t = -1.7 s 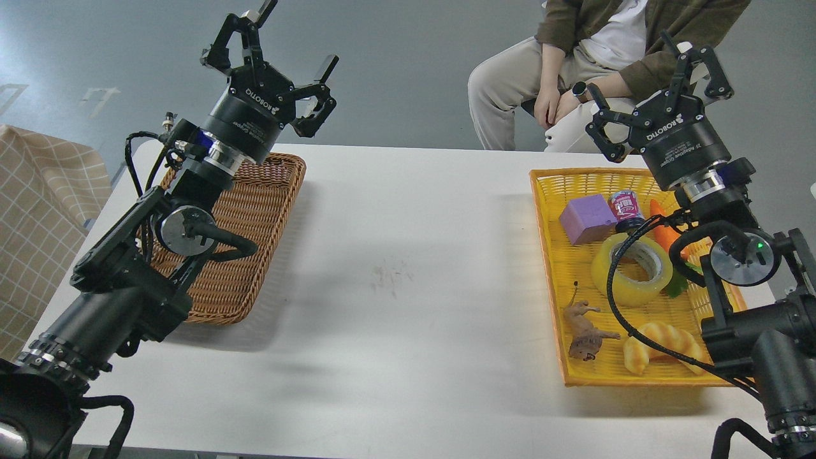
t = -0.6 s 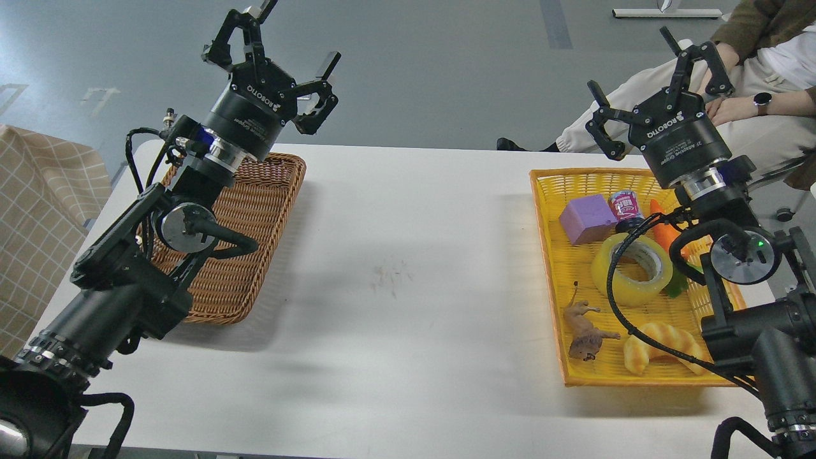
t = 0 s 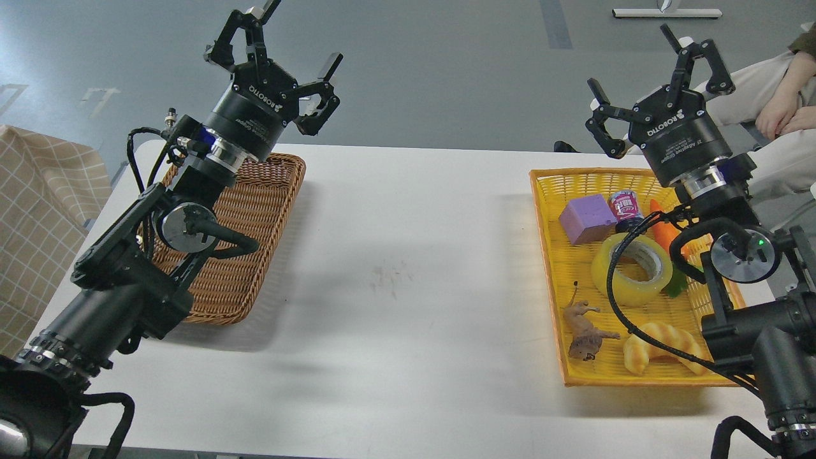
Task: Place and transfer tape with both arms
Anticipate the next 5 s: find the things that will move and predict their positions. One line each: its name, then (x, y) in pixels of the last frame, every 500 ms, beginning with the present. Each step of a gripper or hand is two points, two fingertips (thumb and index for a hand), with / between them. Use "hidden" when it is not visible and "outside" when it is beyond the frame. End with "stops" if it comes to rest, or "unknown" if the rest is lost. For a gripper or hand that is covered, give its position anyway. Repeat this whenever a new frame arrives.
human hand on the left: (779, 129)/(768, 138) (801, 135)/(793, 143) (813, 138)/(807, 145) outside outside outside outside outside outside outside outside
robot's left gripper: outside/(333, 50) outside/(334, 50) outside/(333, 49) outside/(332, 48) outside/(336, 41) outside/(334, 36) outside/(333, 35) outside/(326, 34) stops
robot's right gripper: (666, 28)/(597, 77) (666, 27)/(597, 76) (665, 28)/(596, 76) (671, 37)/(608, 90) (661, 49)/(628, 109) (665, 87)/(684, 126) (686, 158)/(736, 172) (680, 215)/(736, 219) (659, 227)/(711, 232) (635, 231)/(686, 229) (640, 243)/(689, 241)

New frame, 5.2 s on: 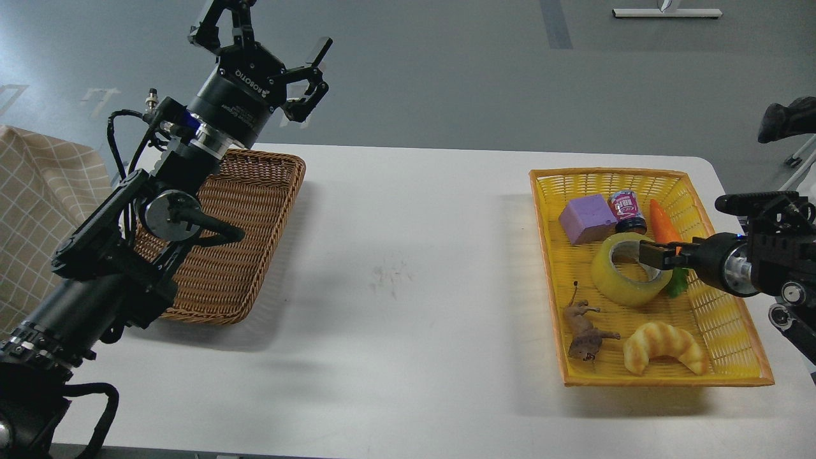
yellow tape roll: (632, 269) (632, 269) (632, 269) (628, 263) (623, 257) (621, 239) (586, 172) (513, 169) (465, 199) (448, 222) (430, 246)
robot's right gripper: (642, 248)/(687, 246) (631, 253)/(669, 250) (628, 255)/(664, 252) (637, 262)/(660, 260) (648, 262)/(648, 262) (643, 232)/(643, 232) (626, 157)/(626, 157) (537, 155)/(537, 155) (469, 194)/(469, 194) (437, 220)/(437, 220) (447, 235)/(447, 235)

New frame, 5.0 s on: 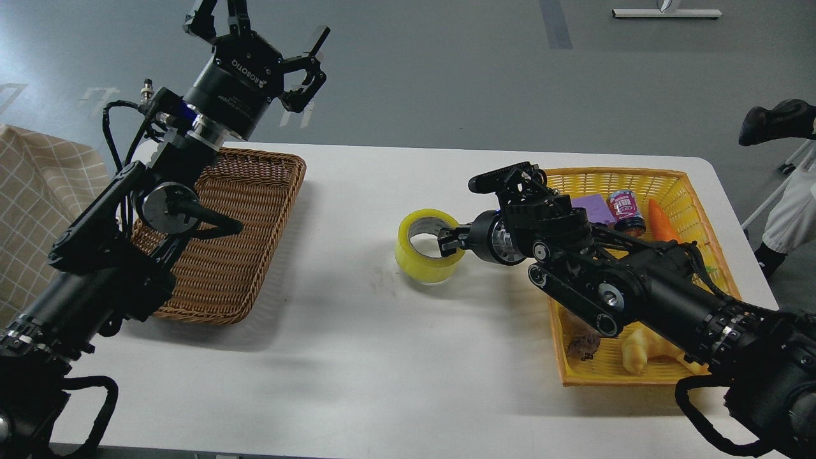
robot's left gripper: outside/(319, 23) outside/(317, 23) outside/(318, 23) outside/(317, 24) outside/(315, 25) outside/(315, 25) outside/(313, 30) outside/(313, 26) outside/(318, 29) outside/(315, 37) (268, 3)/(313, 61)
robot's right gripper: (447, 235)/(447, 235) (451, 244)/(451, 244) (447, 246)/(454, 244) (431, 253)/(474, 238) (419, 243)/(462, 228) (436, 181)/(483, 169) (484, 79)/(524, 99) outside/(580, 19) outside/(609, 26) (681, 10)/(606, 60) (703, 44)/(630, 90)

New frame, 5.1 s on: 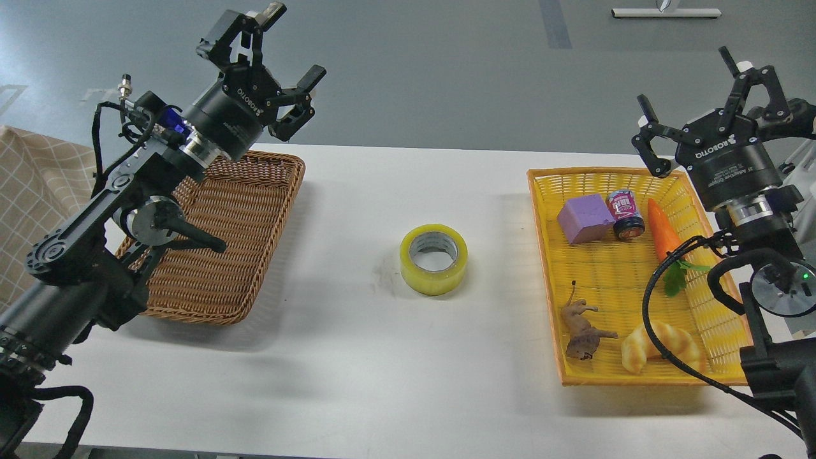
yellow tape roll: (435, 259) (435, 259) (435, 259) (435, 259) (435, 259) (435, 259) (434, 258) (434, 257) (432, 237) (366, 178) (296, 139)
robot's left gripper: (278, 4)/(316, 62) (350, 37)/(341, 74) (438, 155)/(400, 138) (410, 214)/(371, 185) (436, 229)/(396, 203) (439, 240)/(399, 215) (419, 243)/(392, 227) (423, 252)/(423, 252) (422, 217)/(422, 217) (362, 145)/(362, 145) (278, 117)/(278, 117)
robot's right gripper: (724, 51)/(647, 94) (729, 77)/(654, 115) (730, 74)/(654, 112) (729, 76)/(653, 114) (730, 75)/(654, 113) (729, 79)/(654, 117) (730, 80)/(654, 118) (730, 82)/(655, 119) (728, 84)/(654, 121) (727, 80)/(652, 117) (718, 79)/(643, 115)

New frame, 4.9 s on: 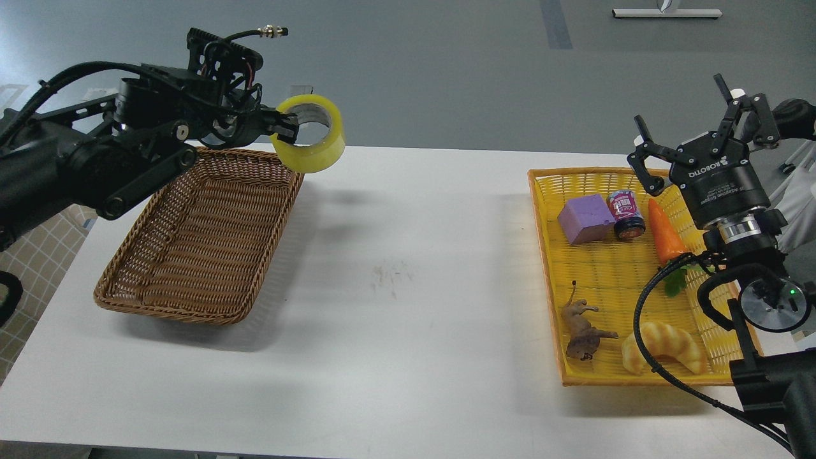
yellow tape roll: (307, 133) (245, 167) (226, 197) (210, 219) (215, 221) (221, 223) stops
robot's left gripper: (290, 116)/(290, 116) (228, 152)/(228, 152) (207, 183)/(207, 183) (191, 206)/(191, 206) (218, 205)/(180, 202) (215, 147)/(176, 150) outside/(266, 23) outside outside outside/(294, 10) outside/(291, 24)
robot's right gripper: (719, 78)/(645, 115) (717, 79)/(642, 115) (713, 80)/(640, 116) (713, 80)/(639, 116) (713, 80)/(640, 116) (713, 80)/(640, 116) (721, 54)/(645, 93) (728, 6)/(648, 50) outside/(617, 44) outside/(602, 40) outside/(592, 44)

